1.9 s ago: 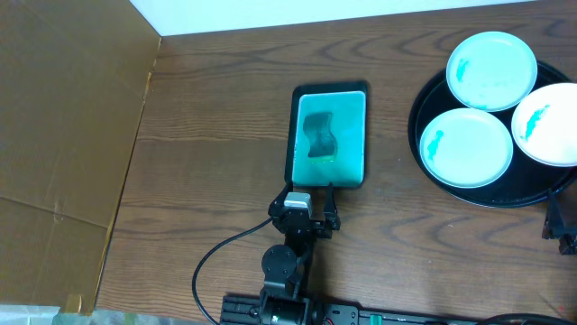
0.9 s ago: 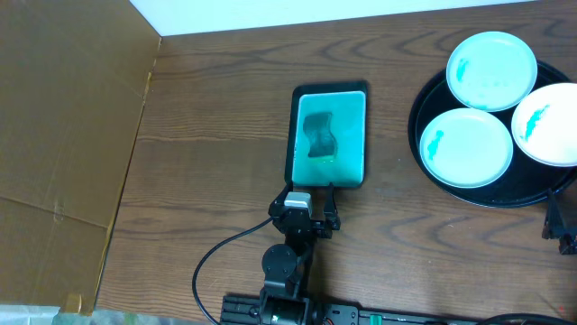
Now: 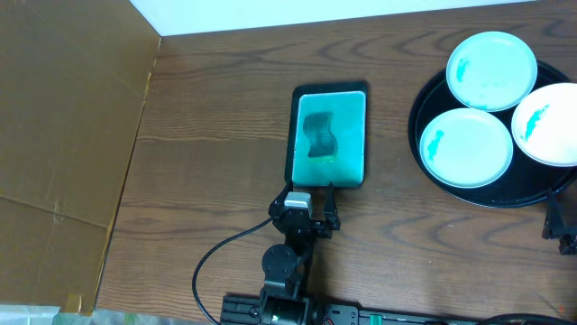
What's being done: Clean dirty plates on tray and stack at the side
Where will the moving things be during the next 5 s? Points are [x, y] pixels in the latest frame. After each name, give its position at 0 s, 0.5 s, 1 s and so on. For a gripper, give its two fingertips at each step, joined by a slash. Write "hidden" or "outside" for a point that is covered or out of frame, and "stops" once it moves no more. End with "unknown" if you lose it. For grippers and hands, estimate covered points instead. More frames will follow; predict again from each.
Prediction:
left gripper: [289, 182]/[331, 184] [290, 171]/[335, 176] [287, 123]/[334, 128] [292, 104]/[341, 101] [295, 113]/[342, 111] [298, 123]/[343, 120] [297, 125]/[342, 122] [296, 125]/[340, 122] [296, 125]/[340, 122] [304, 127]/[335, 125] [303, 131]/[336, 128]

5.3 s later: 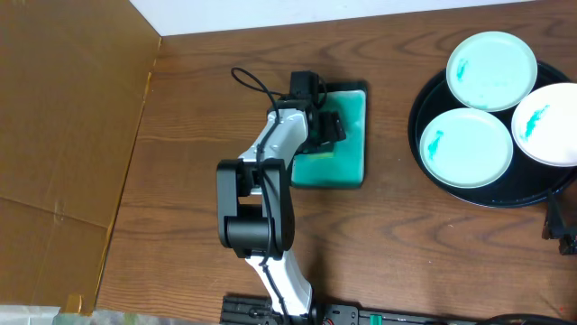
green and yellow sponge: [318, 134] [318, 133] [321, 130] [325, 124] [314, 102] [317, 107] [319, 113] [338, 130] [393, 114] [463, 147] [467, 148]
left gripper: [296, 134]/[343, 130] [303, 134]/[335, 132] [309, 132]/[334, 130] [313, 126]/[334, 124] [305, 108]/[326, 106] [307, 112]/[328, 110] [308, 118]/[328, 116] [326, 131]/[346, 132] [375, 111]/[394, 117] [453, 143]/[472, 152] [457, 145]/[476, 154]

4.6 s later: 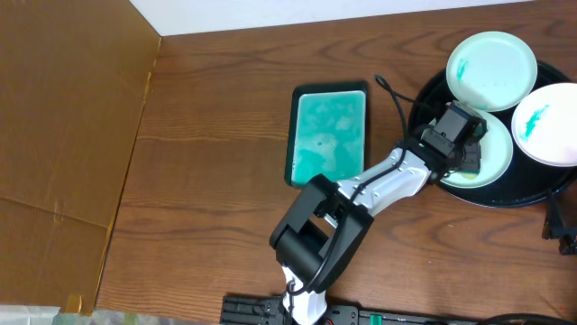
green and yellow sponge: [468, 151] [467, 147] [467, 148] [467, 148] [467, 148] [467, 148] [467, 148] [468, 147] [469, 144] [469, 146] [452, 135]
left gripper: [458, 147]/[478, 157] [457, 144]/[476, 153] [457, 145]/[476, 154] [457, 145]/[476, 154] [457, 145]/[476, 154] [457, 145]/[476, 154] [457, 145]/[476, 154] [459, 142]/[478, 151] [461, 139]/[481, 148] [459, 143]/[478, 152] [442, 133]/[461, 142]
right gripper: [550, 190]/[575, 191] [552, 184]/[575, 186] [571, 172]/[575, 176] [528, 153]/[540, 161] [495, 140]/[510, 151] [497, 148]/[509, 153] [497, 140]/[508, 146] stops

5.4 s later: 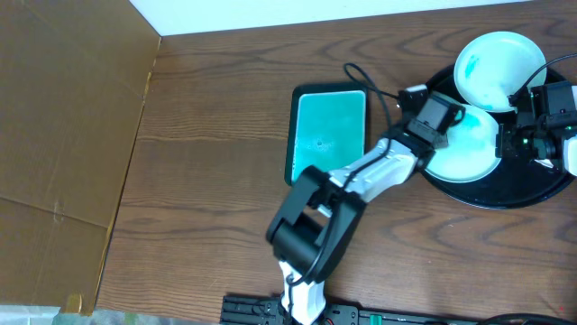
green and yellow sponge: [439, 126] [461, 133] [445, 128] [416, 109] [379, 103] [338, 110] [322, 113] [324, 114] [334, 110] [368, 107] [417, 109]
mint green plate: [458, 143] [458, 144] [458, 144] [458, 144] [464, 135] [475, 118] [480, 111] [482, 109] [487, 135] [470, 148] [469, 144]
left gripper: [429, 125]/[447, 134] [451, 130]/[469, 138] [435, 126]/[453, 135] [407, 109]/[426, 117] [370, 104]/[391, 110] [329, 111]/[351, 113] [313, 114]/[335, 115] [314, 114]/[337, 115] [322, 111]/[344, 113] [356, 107]/[377, 111] [405, 109]/[425, 116]
right gripper: [496, 139]/[502, 144] [496, 140]/[502, 145] [496, 140]/[502, 145] [496, 140]/[503, 145] [494, 134]/[500, 139] [489, 124]/[495, 129] [482, 122]/[488, 127] [473, 126]/[480, 130] [507, 131]/[514, 137] [503, 139]/[510, 144] [502, 137]/[509, 143]

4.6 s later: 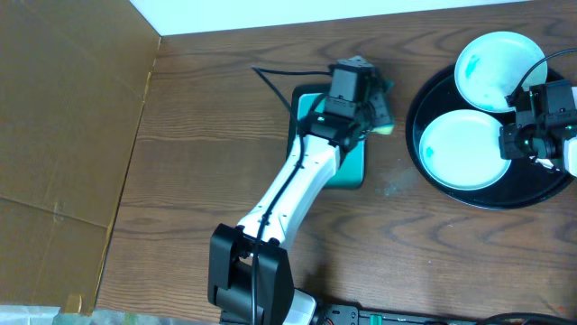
green and yellow sponge: [376, 107] [427, 110] [455, 129] [444, 125] [447, 122] [451, 119] [451, 117] [450, 115] [445, 116] [423, 103] [378, 95]
mint green plate: [465, 150] [470, 142] [472, 141] [467, 136] stops
mint green plate: [500, 71] [506, 67] [508, 66] [518, 69] stops
white plate: [566, 128] [569, 127] [570, 126] [567, 138] stops
left gripper: [364, 107]/[385, 111] [415, 110]/[435, 117] [444, 127]/[463, 135] [434, 125]/[453, 134] [436, 122]/[454, 132] [438, 120]/[456, 129] [437, 118]/[456, 128] [436, 116]/[455, 126] [433, 117]/[452, 126] [414, 104]/[434, 111] [368, 97]/[389, 102]
right gripper: [499, 141]/[506, 146] [503, 136]/[510, 142] [504, 135]/[510, 141] [501, 135]/[508, 141] [501, 136]/[508, 141] [501, 136]/[508, 142] [501, 136]/[508, 142] [501, 136]/[508, 142] [501, 136]/[508, 142] [499, 137]/[506, 143] [491, 130]/[498, 135]

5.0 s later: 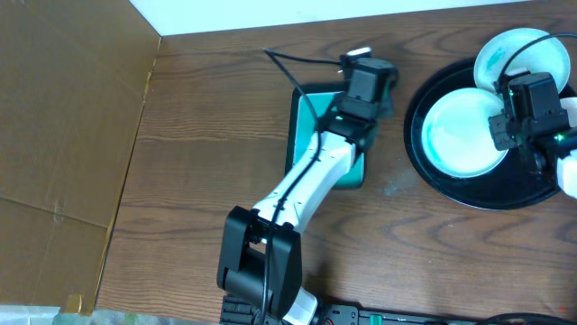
green and yellow sponge: [378, 95] [324, 110] [320, 120] [339, 115] [357, 110] [404, 107] [435, 117] [442, 116] [454, 110] [444, 118] [439, 127]
mint green plate: [465, 133] [475, 103] [470, 99] [467, 119] [463, 138] stops
left gripper: [368, 97]/[389, 102] [314, 111]/[336, 114] [311, 119]/[333, 121] [327, 114]/[348, 116] [343, 109]/[363, 112] [390, 107]/[409, 113] [425, 117]/[444, 125] [430, 117]/[449, 126] [442, 114]/[460, 124] [432, 119]/[450, 129] [427, 126]/[444, 136]
right gripper: [491, 130]/[498, 135] [471, 119]/[477, 124] [455, 120]/[463, 125] [476, 127]/[483, 132] [498, 134]/[504, 139] stops

